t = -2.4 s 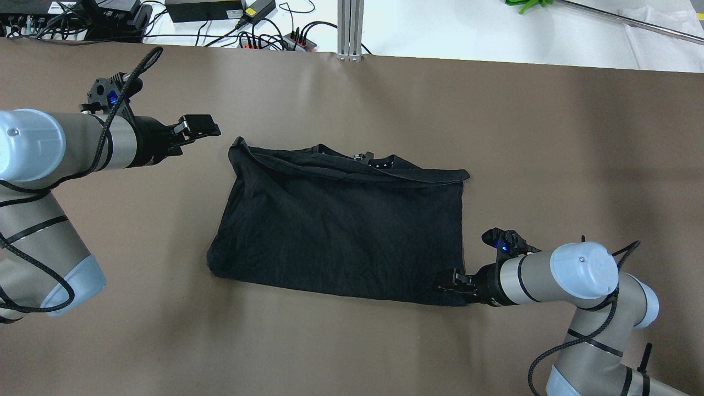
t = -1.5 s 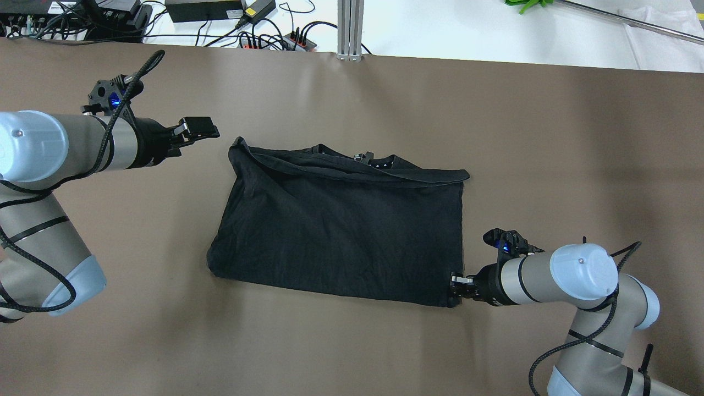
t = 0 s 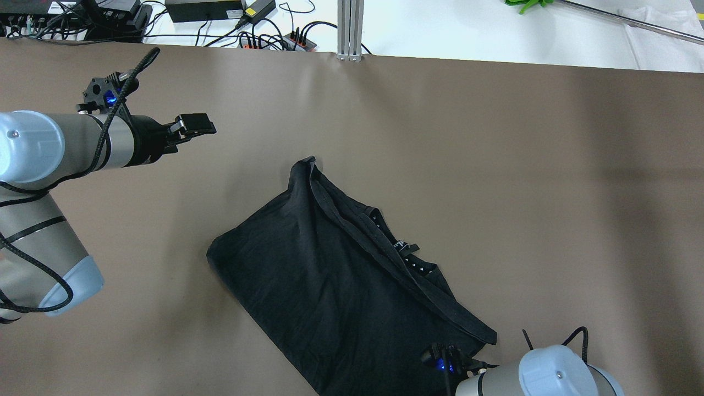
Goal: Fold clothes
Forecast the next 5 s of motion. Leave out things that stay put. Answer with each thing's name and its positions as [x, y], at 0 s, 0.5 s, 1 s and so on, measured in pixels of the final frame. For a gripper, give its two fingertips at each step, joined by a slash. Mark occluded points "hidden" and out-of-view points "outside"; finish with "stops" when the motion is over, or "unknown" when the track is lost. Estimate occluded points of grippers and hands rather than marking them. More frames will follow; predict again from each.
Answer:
black garment: [342, 296] [342, 296] [342, 296] [342, 296] [342, 296] [342, 296] [342, 296] [342, 292] [341, 273] [340, 253] [343, 249]
robot's left gripper: [177, 146]/[212, 128] [174, 160]/[209, 142] [186, 220]/[220, 204] [204, 251]/[238, 238] [206, 262]/[239, 250] [204, 264]/[237, 252] [219, 263]/[234, 258] [229, 256]/[231, 255] [222, 216]/[224, 216] [263, 161]/[265, 160] [301, 133]/[303, 132]
robot's right gripper: outside [395, 333]/[431, 345] [417, 281]/[452, 292] [422, 265]/[456, 275] stops

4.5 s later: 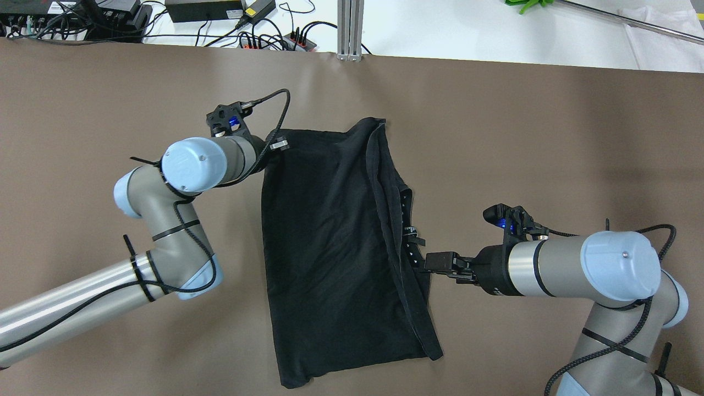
black garment: [340, 253] [343, 249] [345, 244] [348, 241] stops
robot's left gripper: [263, 160]/[265, 160] [301, 133]/[303, 132] [286, 123]/[309, 115] [216, 128]/[251, 120] [195, 132]/[231, 125] stops
robot's right gripper: [420, 265]/[454, 275] [419, 264]/[453, 274] [412, 255]/[448, 264] [402, 233]/[442, 236] [376, 221]/[415, 221] [376, 223]/[413, 222] [384, 225]/[420, 224] [416, 210]/[452, 206] [452, 190]/[489, 183] [415, 173]/[452, 171] [394, 155]/[428, 154]

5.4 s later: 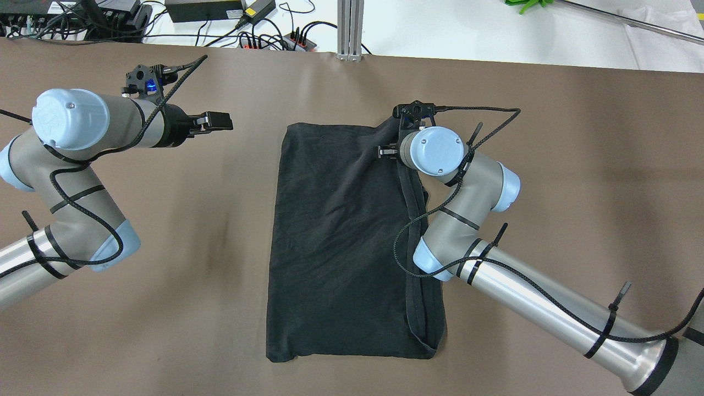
robot's right gripper: [383, 150]/[417, 148] [389, 152]/[422, 150] [417, 150]/[450, 146] [441, 142]/[474, 137] [408, 158]/[442, 159] [394, 183]/[428, 185] [409, 189]/[443, 189] [445, 176]/[479, 173] [424, 190]/[460, 191] [402, 220]/[438, 221] [409, 227]/[445, 228]

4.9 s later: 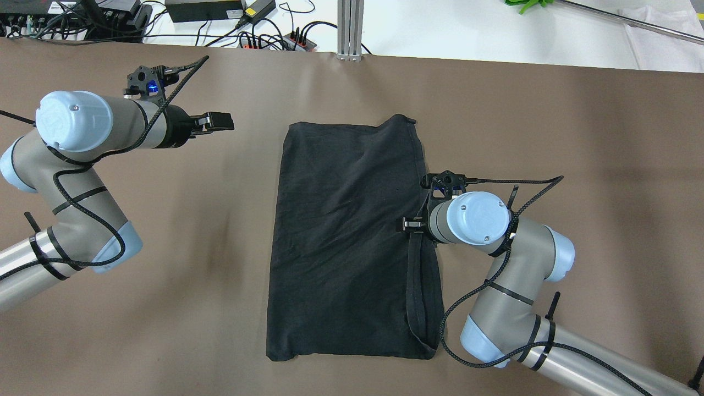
robot's right gripper: [405, 226]/[441, 226] [424, 229]/[459, 227] [448, 222]/[484, 218] [417, 243]/[454, 243] [404, 272]/[441, 272] [427, 283]/[465, 282] [423, 278]/[462, 277] [377, 261]/[415, 263] [378, 262]/[413, 264] [396, 268]/[429, 271] [394, 271]/[427, 274]

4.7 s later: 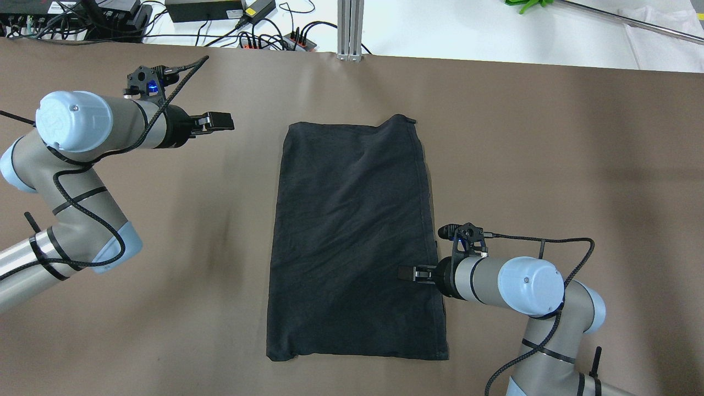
robot's left gripper: [195, 132]/[231, 125] [194, 133]/[230, 125] [194, 132]/[230, 125] [193, 131]/[228, 123] [192, 131]/[227, 123] [189, 133]/[224, 126] [188, 134]/[223, 127] [188, 134]/[224, 127] [210, 157]/[243, 141] [234, 232]/[266, 210] [246, 311]/[277, 290]
robot's right gripper: [398, 270]/[432, 273] [389, 275]/[423, 280] [399, 285]/[429, 303] [402, 312]/[432, 329] [396, 321]/[427, 338] [375, 323]/[406, 339] [373, 326]/[385, 332] [377, 327]/[379, 328] [375, 325]/[377, 326] [374, 321]/[376, 323] [373, 318]/[376, 319]

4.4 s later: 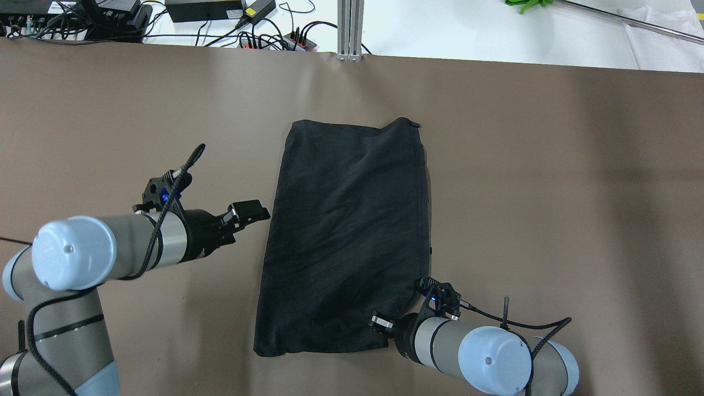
black garment: [347, 238] [347, 238] [347, 238] [347, 238] [347, 238] [347, 239] [349, 243] [355, 258] [356, 272] [359, 258] [362, 236]
robot's left gripper: [230, 215]/[262, 195] [245, 293]/[277, 272] [246, 347]/[278, 329] [244, 351]/[276, 335] [249, 352]/[280, 336] [265, 346]/[279, 339] [270, 337]/[271, 336] [253, 337]/[254, 337] [260, 339]/[261, 339] [276, 311]/[277, 310] [272, 255]/[273, 254]
robot's right gripper: [374, 323]/[376, 324] [373, 318]/[376, 320] [373, 318]/[375, 320] [373, 318]/[376, 320] [374, 319]/[376, 320] [374, 319]/[376, 320] [380, 327]/[383, 329] [388, 356]/[391, 357] [388, 346]/[391, 347] [391, 308]/[394, 310] [395, 273]/[398, 275]

